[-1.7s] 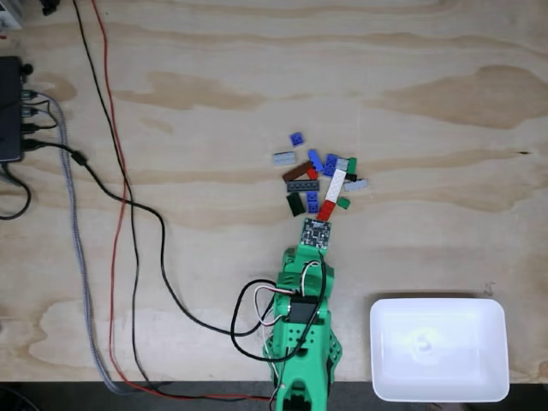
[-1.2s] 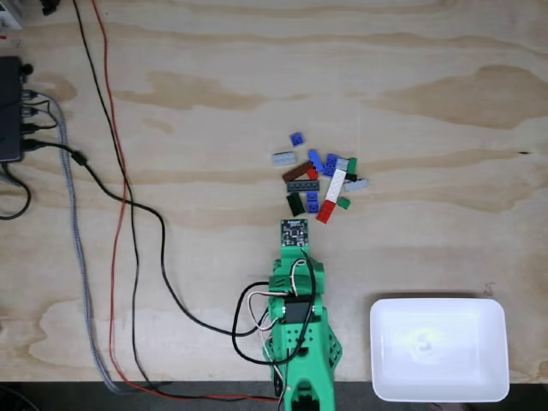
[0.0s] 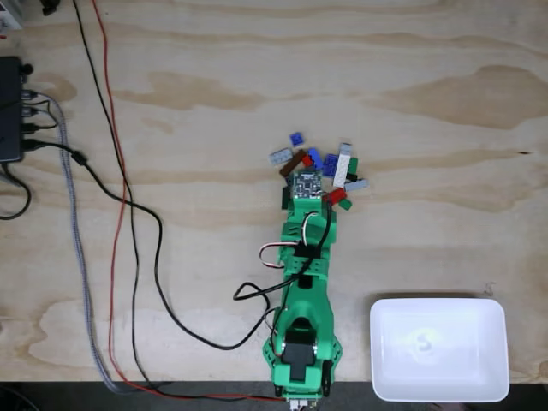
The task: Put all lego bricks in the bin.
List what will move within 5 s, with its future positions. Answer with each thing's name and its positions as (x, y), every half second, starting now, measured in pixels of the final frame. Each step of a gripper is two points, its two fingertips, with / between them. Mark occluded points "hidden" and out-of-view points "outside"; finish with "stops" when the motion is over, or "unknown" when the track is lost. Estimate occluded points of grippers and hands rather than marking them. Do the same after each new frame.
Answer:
dark green brick: (289, 198) hidden hidden hidden hidden hidden (421, 347) stops
large red brick: (335, 197) (335, 197) (335, 197) (335, 197) (335, 197) (335, 197) (335, 197) (332, 188) stops
gripper: (317, 203)/(304, 202) (306, 213)/(292, 213) (292, 199)/(288, 199) (312, 199)/(308, 198) (424, 286)/(422, 283) (437, 335)/(427, 311) (359, 233)/(336, 222) (324, 192)/(307, 191) (318, 191)/(313, 191) (383, 187)/(377, 185) (461, 327)/(458, 321)

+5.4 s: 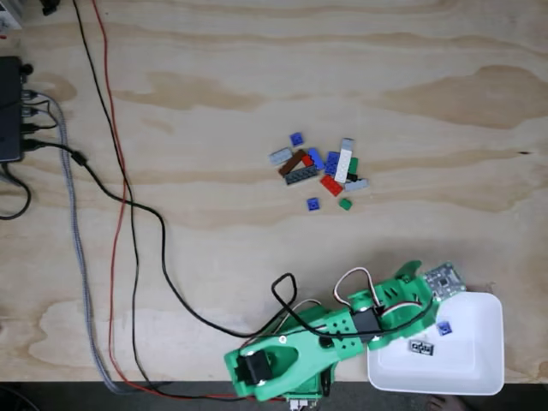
blue square brick: (313, 204) hidden hidden hidden hidden hidden hidden hidden (432, 329) stops
gripper: (444, 291)/(432, 269) (317, 211)/(299, 208) (311, 205)/(295, 204) (329, 214)/(314, 207) (334, 202)/(321, 196) (331, 181)/(326, 178) (441, 304)/(438, 298) (439, 316)/(429, 293) (359, 189)/(347, 187) (343, 197)/(331, 196) (360, 209)/(348, 208)

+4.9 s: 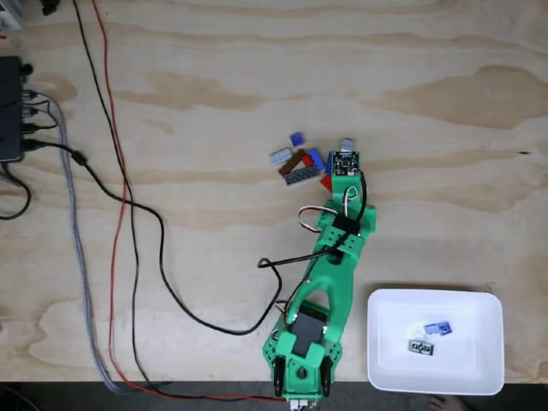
light gray brick: hidden (356, 185) (356, 185) (356, 185) hidden hidden hidden hidden hidden hidden (396, 310)
narrow green brick: hidden hidden (353, 165) (353, 165) (353, 165) (353, 165) (353, 164) (355, 156) stops
gripper: (359, 205)/(346, 204) (361, 210)/(358, 210) (389, 242)/(386, 239) (426, 331)/(423, 325) (413, 270)/(413, 269) (355, 196)/(352, 189) (351, 192)/(347, 180) (357, 189)/(356, 187) (385, 276)/(383, 273) (407, 320)/(403, 313) (366, 234)/(357, 225)

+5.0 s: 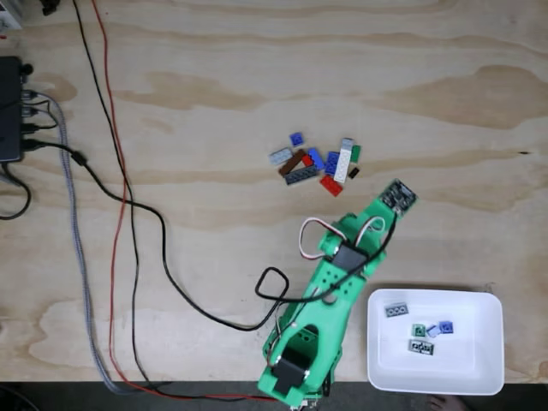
large red brick: (331, 185) hidden hidden hidden hidden (360, 201) hidden hidden hidden (380, 329) (380, 329)
long white brick: (342, 166) (342, 166) hidden (383, 160) (442, 153) stops
narrow green brick: (355, 153) (355, 153) (356, 150) (390, 131) (440, 102) stops
gripper: (366, 234)/(357, 225) (345, 199)/(332, 199) (350, 176)/(337, 176) (340, 179)/(335, 177) (379, 202)/(367, 194) (368, 214)/(352, 203) (369, 207)/(365, 204) (415, 301)/(412, 295) (426, 334)/(422, 316) (387, 219)/(380, 210) (419, 175)/(422, 160)

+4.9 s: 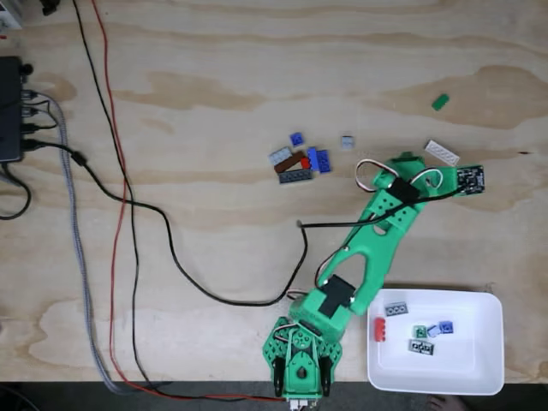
gripper: (414, 178)/(414, 162) (423, 170)/(428, 153) (448, 173)/(454, 159) (444, 169)/(445, 167) (427, 169)/(431, 152) (410, 160)/(413, 146) (419, 167)/(420, 162) (382, 176)/(381, 170) (460, 289)/(458, 282) (446, 332)/(441, 312) (459, 204)/(451, 186)

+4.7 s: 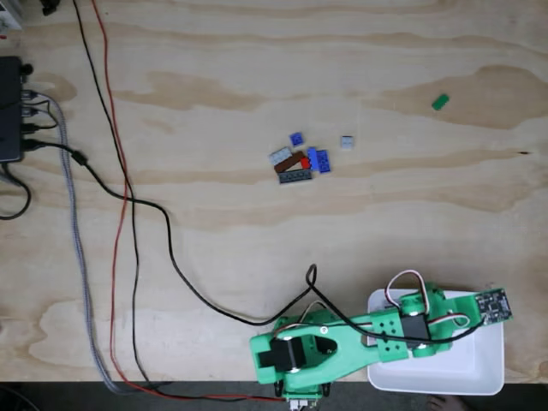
narrow green brick: (440, 102) (440, 102) (440, 102) (440, 102) hidden hidden hidden (418, 364) stops
gripper: (447, 317)/(441, 295) (444, 148)/(433, 133) (436, 139)/(424, 127) (449, 117)/(438, 107) (439, 119)/(437, 117) (434, 249)/(433, 246) (443, 340)/(440, 331) (452, 238)/(440, 213) (379, 153)/(360, 142) (361, 147)/(345, 141) (359, 144)/(358, 144)

